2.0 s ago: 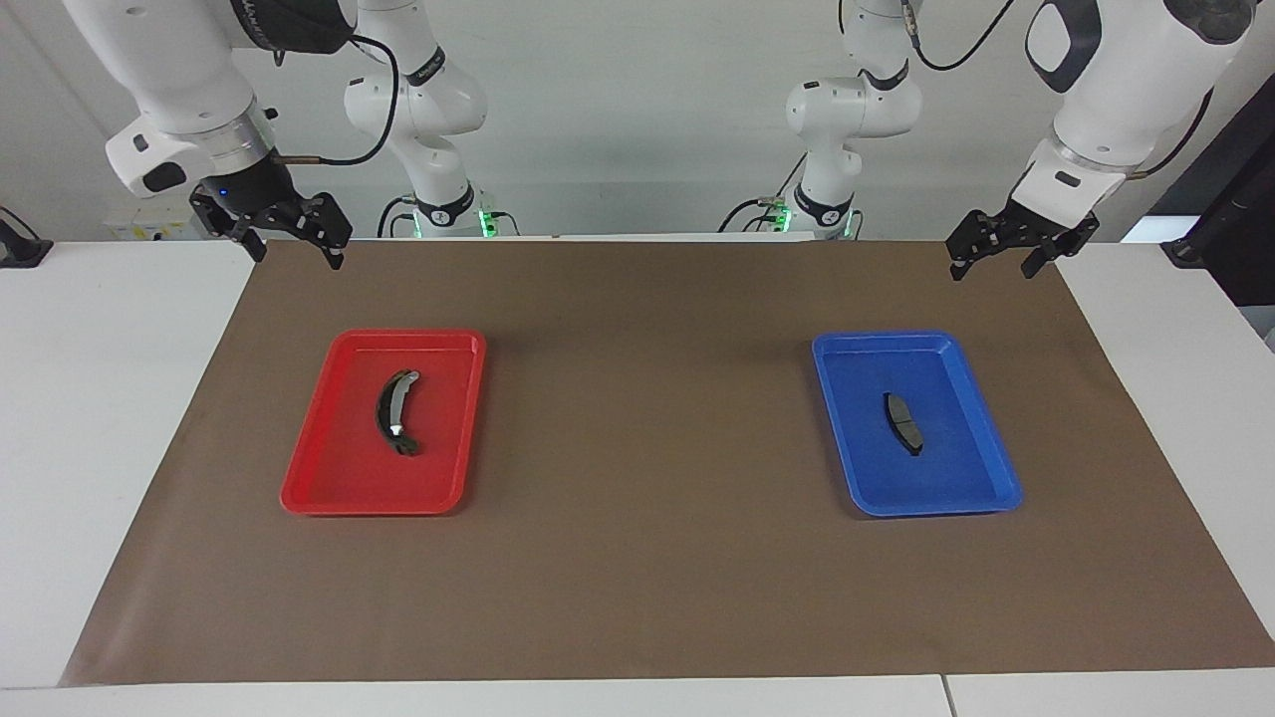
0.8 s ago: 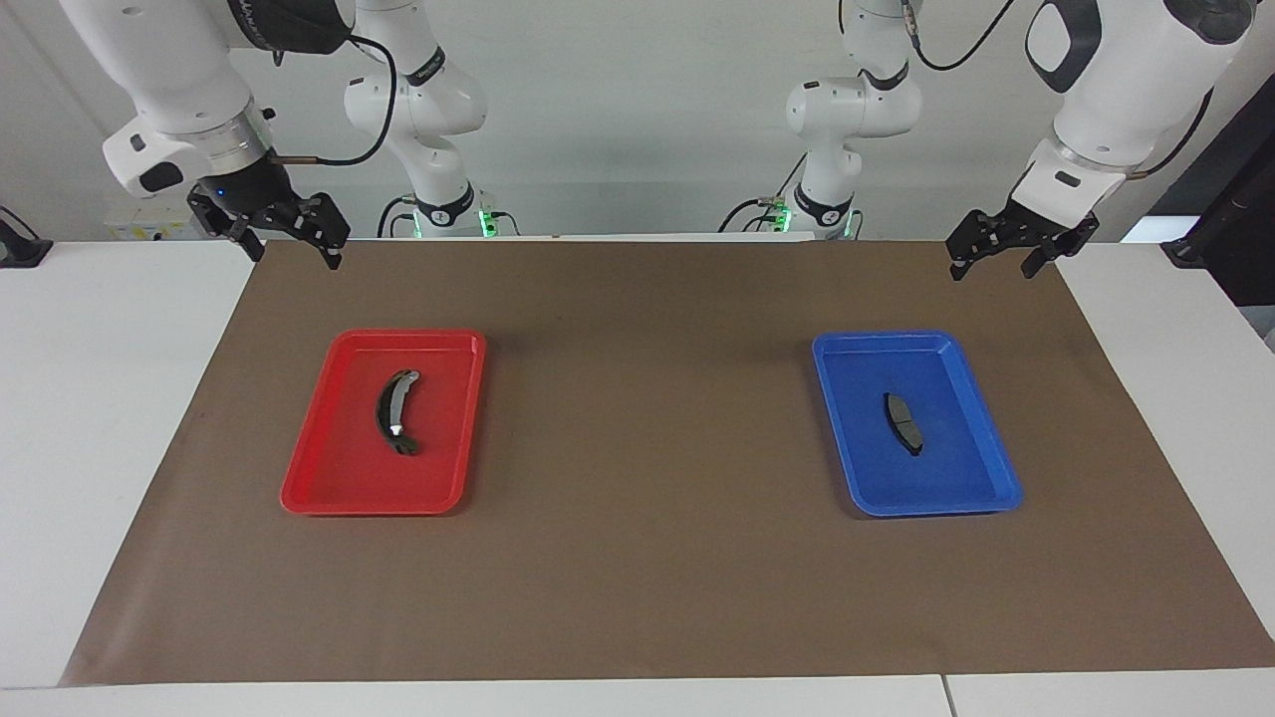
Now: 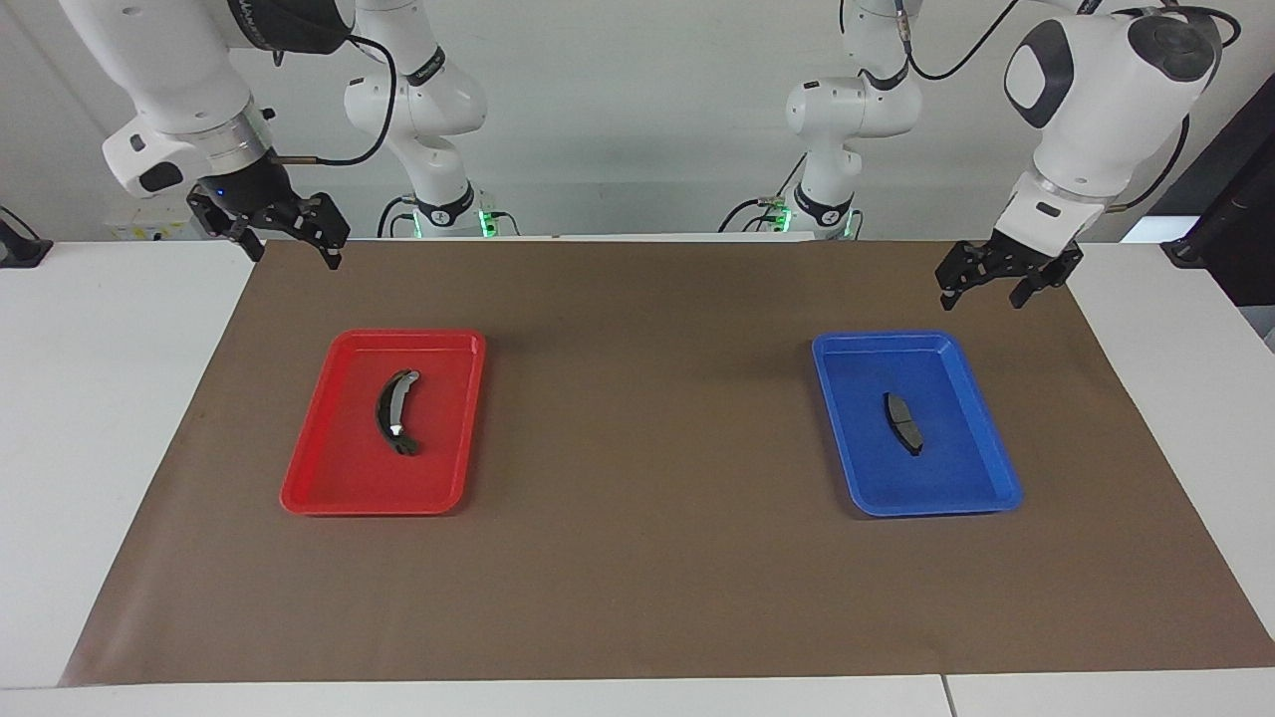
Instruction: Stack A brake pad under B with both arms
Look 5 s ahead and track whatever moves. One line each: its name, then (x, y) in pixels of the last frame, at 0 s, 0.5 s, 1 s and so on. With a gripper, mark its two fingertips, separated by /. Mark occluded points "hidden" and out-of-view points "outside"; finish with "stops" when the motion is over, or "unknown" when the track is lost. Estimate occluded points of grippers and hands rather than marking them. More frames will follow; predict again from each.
small dark brake pad: (902, 422) (902, 422) (902, 422) (902, 422) (902, 422) (902, 422) (884, 422) (764, 412) (701, 412) (694, 411) (691, 410)
robot's left gripper: (955, 302)/(1019, 299) (924, 370)/(982, 367) (895, 406)/(946, 403) (892, 413)/(940, 409) (882, 415)/(929, 410) (886, 413)/(907, 411) (876, 407)/(899, 407) (744, 396)/(766, 396) (681, 400)/(702, 400) (675, 398)/(716, 399) (787, 385)/(845, 385)
robot's right gripper: (260, 255)/(332, 262) (259, 255)/(332, 262) (259, 255)/(331, 262) (259, 255)/(331, 262) (259, 255)/(331, 262) (259, 255)/(331, 262) (259, 254)/(331, 262) (260, 276)/(331, 284) (305, 349)/(370, 352) (346, 399)/(403, 400) (356, 414)/(411, 412)

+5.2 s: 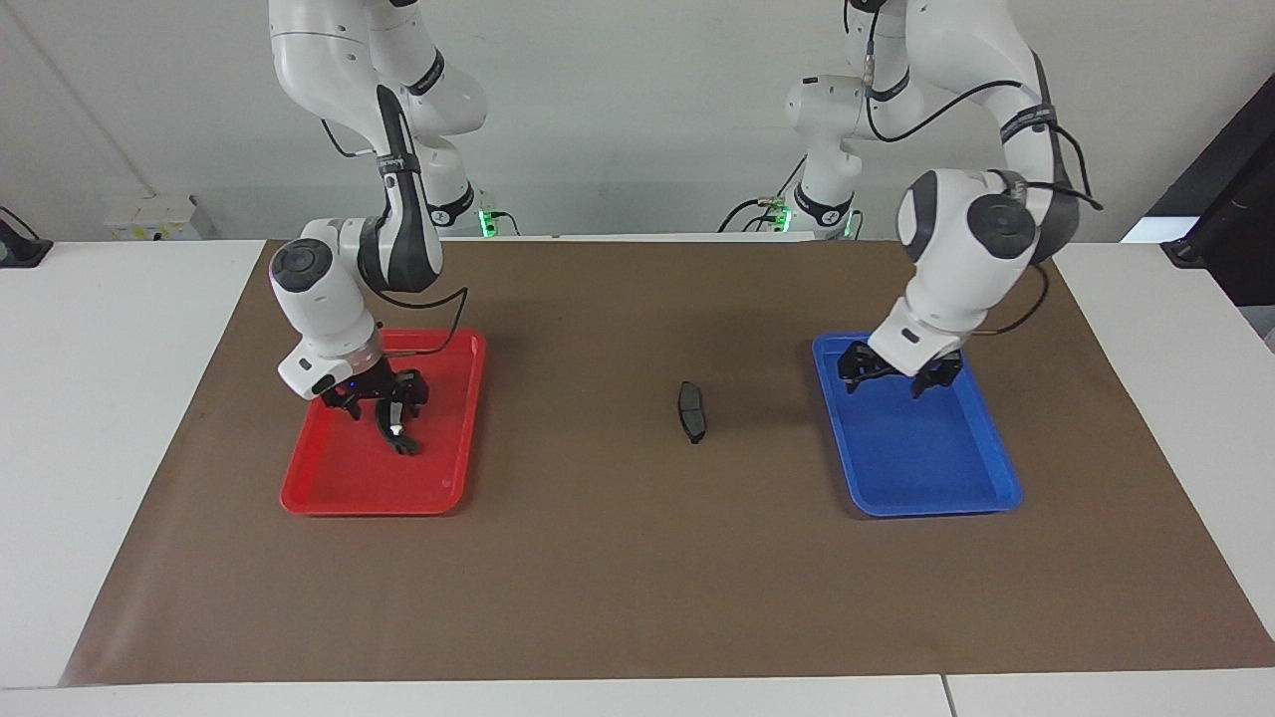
curved brake shoe: (396, 410) (396, 410) (396, 410) (450, 401) (546, 392) (641, 404) (674, 411) (684, 411) stops
robot's left gripper: (852, 388)/(911, 391) (960, 331)/(1024, 336) (957, 284)/(1021, 289) (961, 291)/(1025, 294) (968, 291)/(1031, 286) stops
robot's right gripper: (359, 416)/(413, 414) (369, 417)/(410, 415) (378, 418)/(403, 416) (392, 402)/(419, 399) (510, 388)/(537, 385) (622, 406)/(647, 405) (652, 413)/(677, 411) (662, 417)/(686, 414) stops

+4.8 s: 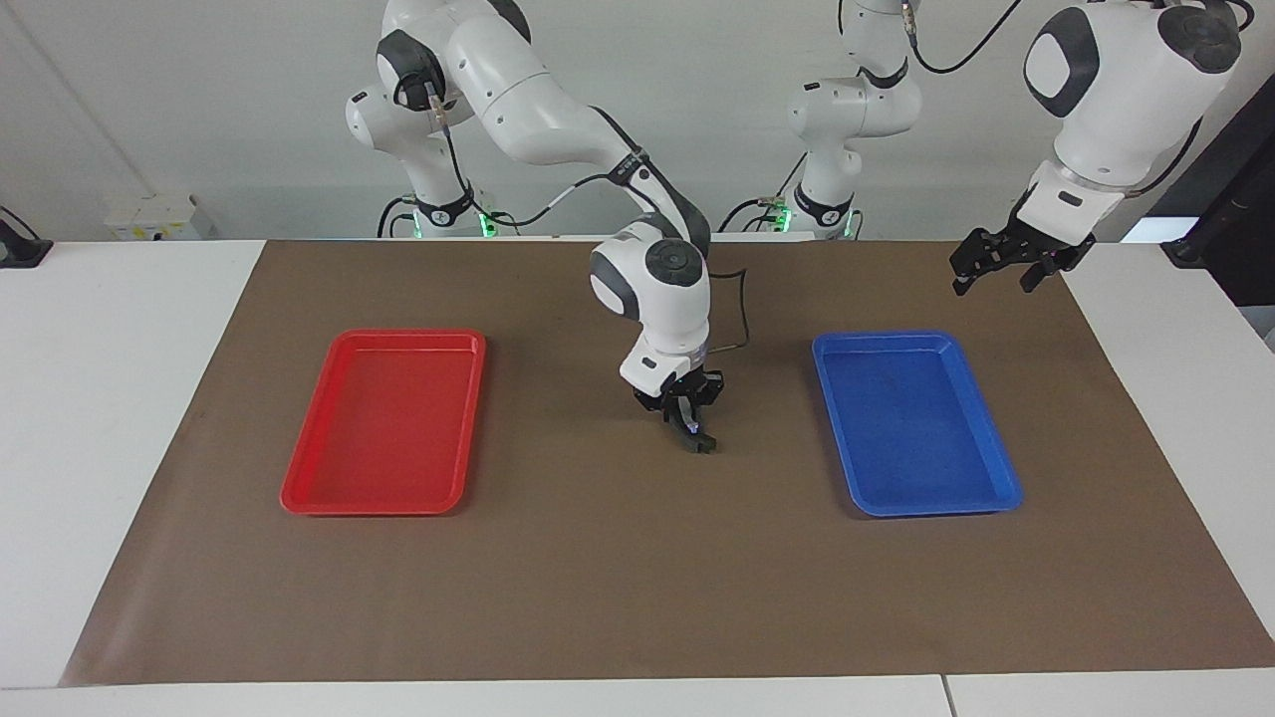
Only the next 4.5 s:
robot's right gripper: (667, 419)/(690, 417) (666, 419)/(689, 418) (650, 412)/(699, 411) (521, 396)/(585, 405) (345, 360)/(416, 368) (274, 280)/(347, 290) (273, 276)/(344, 287) (271, 273)/(341, 284) (274, 268)/(344, 279) (263, 260)/(334, 268)

